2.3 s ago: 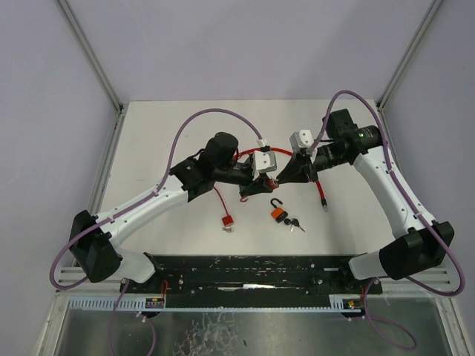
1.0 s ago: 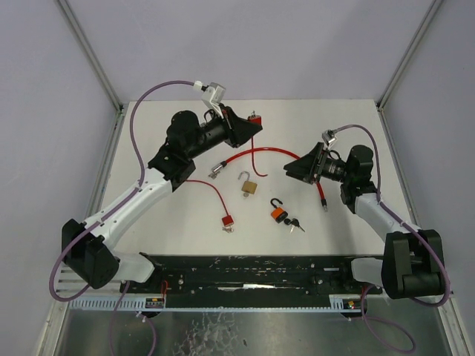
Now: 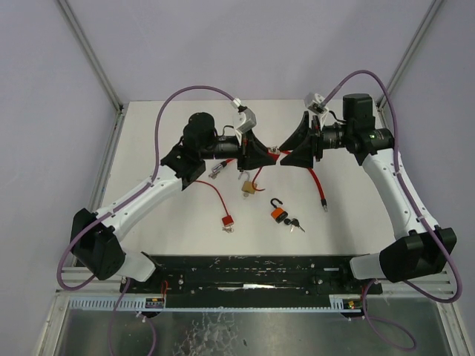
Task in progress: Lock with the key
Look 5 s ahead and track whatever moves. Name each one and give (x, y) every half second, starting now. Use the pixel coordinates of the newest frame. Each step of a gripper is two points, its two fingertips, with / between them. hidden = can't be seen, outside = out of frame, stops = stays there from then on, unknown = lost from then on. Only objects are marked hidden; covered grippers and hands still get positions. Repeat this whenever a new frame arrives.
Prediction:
red cable padlock with key: (266, 162) (266, 163) (266, 166) (267, 171) (268, 176) (266, 175) (263, 175) (260, 177) (265, 182) (267, 186) (267, 185)
robot's left gripper: (276, 157)/(276, 161) (277, 161)/(278, 164) (279, 164)/(279, 167) (268, 163)/(274, 178) (257, 162)/(269, 172) (271, 163)/(278, 167) (276, 165)/(276, 165) (274, 166)/(274, 167) (282, 175)/(282, 175) (284, 179)/(284, 179) (285, 178)/(285, 178)
robot's right gripper: (281, 161)/(280, 148) (277, 163)/(276, 155) (276, 160)/(276, 159) (275, 166)/(275, 165) (282, 159)/(282, 160) (281, 156)/(282, 157) (282, 158)/(284, 160) (301, 163)/(304, 138) (293, 182)/(286, 152) (291, 180)/(285, 164) (289, 178)/(285, 168)

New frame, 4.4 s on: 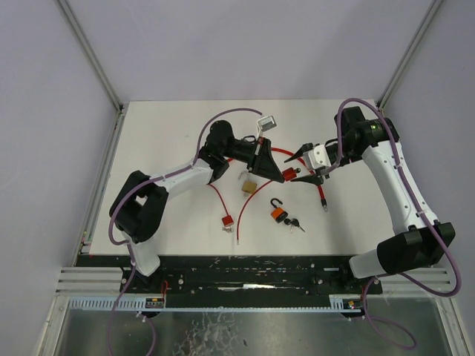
red cable padlock with key: (267, 186) (267, 185) (266, 185) (266, 196) (271, 200) (272, 202) (272, 202) (271, 188) (270, 169) (274, 163) (277, 159)
robot's left gripper: (284, 179)/(284, 179) (285, 179)/(284, 179) (286, 178)/(285, 178) (267, 149)/(270, 157) (278, 172)/(282, 189) (293, 189)/(295, 200) (298, 197)/(299, 198) (288, 176)/(288, 177) (287, 157)/(287, 157) (288, 152)/(289, 152) (291, 146)/(292, 147)
robot's right gripper: (291, 180)/(285, 163) (289, 178)/(286, 168) (289, 178)/(286, 172) (291, 187)/(290, 180) (298, 189)/(298, 184) (298, 191)/(298, 186) (298, 192)/(298, 186) (304, 164)/(305, 146) (300, 166)/(298, 156) (290, 145)/(289, 142) (289, 144)/(287, 139)

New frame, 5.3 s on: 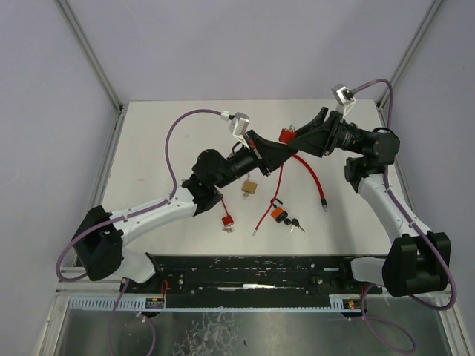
red cable padlock with key: (281, 162) (284, 167) (298, 149) (311, 130) (317, 135) (314, 144) (313, 147) (312, 151) (310, 153) stops
robot's left gripper: (297, 148)/(298, 149) (302, 151)/(302, 151) (288, 148)/(296, 156) (265, 149)/(269, 148) (286, 176)/(291, 168) (285, 186)/(293, 167) (284, 183)/(289, 170) (280, 173)/(280, 172) (288, 168)/(289, 168) (299, 166)/(300, 167) (310, 175)/(310, 175)
robot's right gripper: (288, 142)/(285, 137) (288, 138)/(287, 137) (299, 130)/(298, 128) (323, 92)/(323, 91) (324, 104)/(326, 105) (322, 118)/(324, 119) (320, 124)/(322, 125) (318, 131)/(319, 132) (314, 134)/(315, 134) stops

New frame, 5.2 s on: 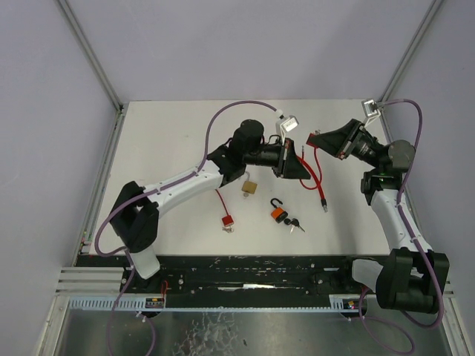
red cable padlock with key: (313, 156) (312, 159) (312, 160) (312, 162) (311, 164) (310, 167) (307, 168) (305, 170) (303, 174) (301, 179) (297, 172)
robot's left gripper: (311, 176)/(311, 177) (312, 180)/(312, 180) (312, 181)/(313, 182) (313, 182)/(313, 183) (312, 184)/(312, 184) (310, 185)/(310, 185) (306, 185)/(306, 185) (302, 184)/(302, 185) (301, 185)/(302, 185) (301, 189)/(301, 190) (295, 186)/(296, 187)
robot's right gripper: (309, 138)/(310, 137) (307, 140)/(307, 140) (307, 141)/(307, 141) (306, 144)/(307, 143) (306, 146)/(306, 145) (305, 150)/(305, 149) (304, 154)/(304, 152) (301, 159)/(301, 157) (299, 161)/(300, 159) (298, 170)/(299, 166) (297, 171)/(298, 166)

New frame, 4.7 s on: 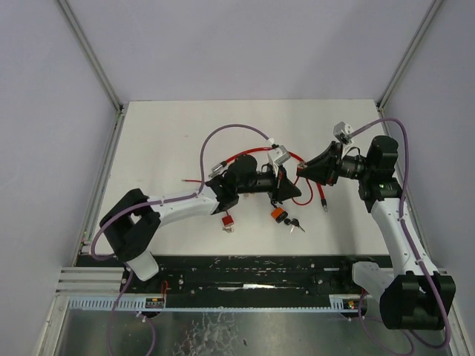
red cable padlock with key: (301, 180) (292, 165) (288, 164) (291, 163) (293, 162) (293, 163) (293, 168) (294, 179) (295, 186) (287, 185) (286, 188)
robot's left gripper: (301, 191)/(302, 191) (294, 176)/(294, 177) (287, 174)/(288, 175) (285, 170)/(286, 171) (285, 171)/(285, 172) (285, 172)/(286, 173) (284, 177)/(285, 178) (286, 186)/(287, 187) (288, 196)/(288, 197) (278, 198)/(279, 199) (277, 200)/(277, 201)
robot's right gripper: (298, 172)/(298, 168) (297, 177)/(300, 166) (308, 173)/(312, 154) (307, 156)/(310, 149) (303, 154)/(307, 150) (301, 154)/(303, 152) (304, 159)/(304, 159) (305, 173)/(305, 173) (306, 178)/(306, 178) (309, 184)/(310, 173) (306, 200)/(305, 177)

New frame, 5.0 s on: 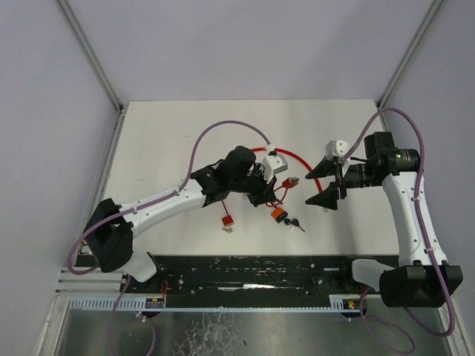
red cable padlock with key: (286, 188) (284, 186) (282, 183) (281, 181) (281, 188) (282, 196) (284, 198) (286, 189) (287, 180) (284, 173) (286, 181)
robot's left gripper: (277, 200)/(277, 201) (275, 199)/(275, 200) (275, 199)/(275, 200) (276, 195)/(277, 196) (276, 203)/(276, 204) (273, 215)/(273, 216) (278, 214)/(278, 215) (276, 202)/(277, 203) (276, 176)/(276, 177) (272, 171)/(272, 172) (274, 172)/(273, 173)
robot's right gripper: (306, 201)/(306, 178) (317, 201)/(322, 181) (315, 199)/(320, 181) (313, 201)/(320, 183) (314, 202)/(323, 184) (316, 194)/(326, 180) (314, 205)/(322, 186) (307, 213)/(310, 186) (311, 198)/(312, 172) (304, 198)/(307, 174) (297, 196)/(299, 176)

